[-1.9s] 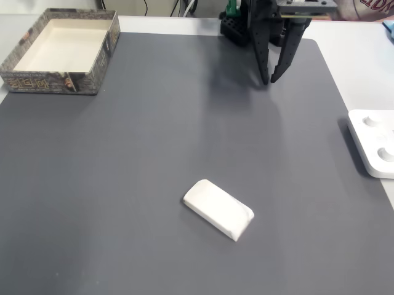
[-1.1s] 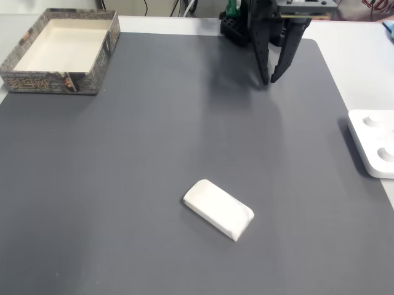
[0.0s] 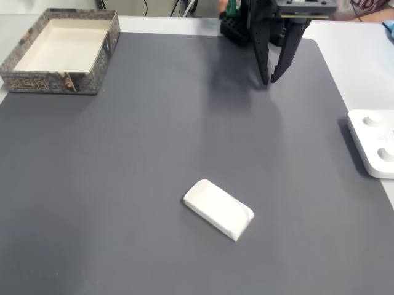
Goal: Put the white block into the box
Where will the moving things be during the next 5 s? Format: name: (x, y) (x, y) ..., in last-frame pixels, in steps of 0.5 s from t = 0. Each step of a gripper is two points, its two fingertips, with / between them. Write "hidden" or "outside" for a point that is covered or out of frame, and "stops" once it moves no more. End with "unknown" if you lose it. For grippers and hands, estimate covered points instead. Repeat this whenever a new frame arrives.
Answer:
black gripper: (266, 84)/(272, 82) (265, 81)/(272, 79) (263, 70)/(270, 68) (253, 75)/(262, 74) (238, 104)/(247, 102) (222, 138)/(231, 137) (210, 169)/(219, 168) (204, 194)/(213, 193) (206, 192)/(214, 191) (207, 188)/(215, 185) (213, 184)/(220, 179)

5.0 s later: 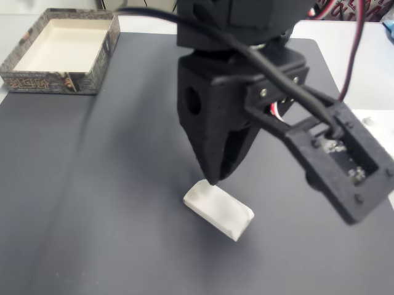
black gripper: (213, 184)/(220, 179) (212, 197)/(219, 191) (212, 210)/(219, 203) (213, 208)/(221, 201) (216, 207)/(226, 198) (215, 205)/(231, 187) (211, 203)/(237, 170) (196, 203)/(233, 168) (192, 211)/(233, 177) (194, 216)/(233, 185) (197, 220)/(231, 194)

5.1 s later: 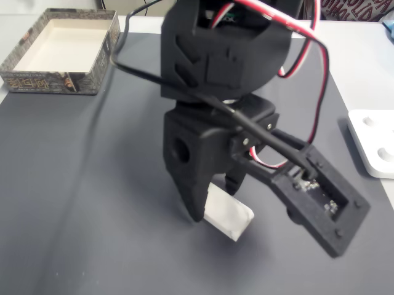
white block: (219, 210) (218, 210) (214, 216) (214, 218) (217, 214) (210, 179) (196, 126) (183, 73) (122, 27) (66, 1) (76, 32)
black gripper: (198, 221)/(231, 195) (198, 222)/(228, 198) (201, 224)/(225, 203) (202, 225)/(226, 205) (206, 220)/(229, 201) (198, 183)/(222, 167) (181, 127)/(209, 117) (165, 71)/(196, 67) (107, 22)/(139, 25) (49, 0)/(81, 1) (67, 28)/(90, 32)

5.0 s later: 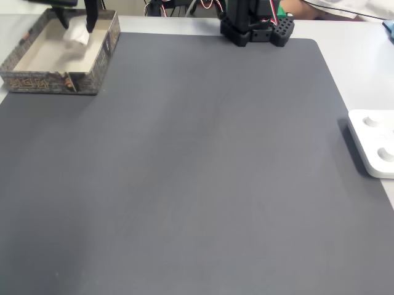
white block: (76, 32) (64, 42) (60, 50) (58, 55) (60, 57) stops
black gripper: (67, 28)/(90, 32) (54, 37)/(78, 41) (50, 45)/(74, 49) (46, 47)/(74, 52) (42, 41)/(81, 47) (39, 25)/(75, 34) (93, 39)/(99, 38) (175, 67)/(182, 65) (235, 80)/(242, 78) (262, 80)/(269, 79) (269, 81)/(276, 79)

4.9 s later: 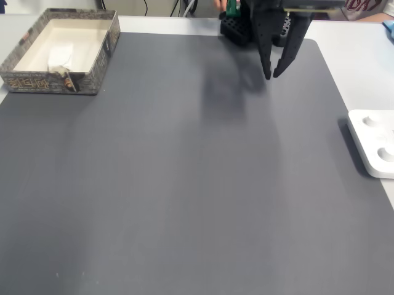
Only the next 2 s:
black gripper: (268, 79)/(275, 77) (273, 85)/(280, 83) (277, 85)/(284, 83) (274, 85)/(280, 82) (274, 85)/(280, 82)

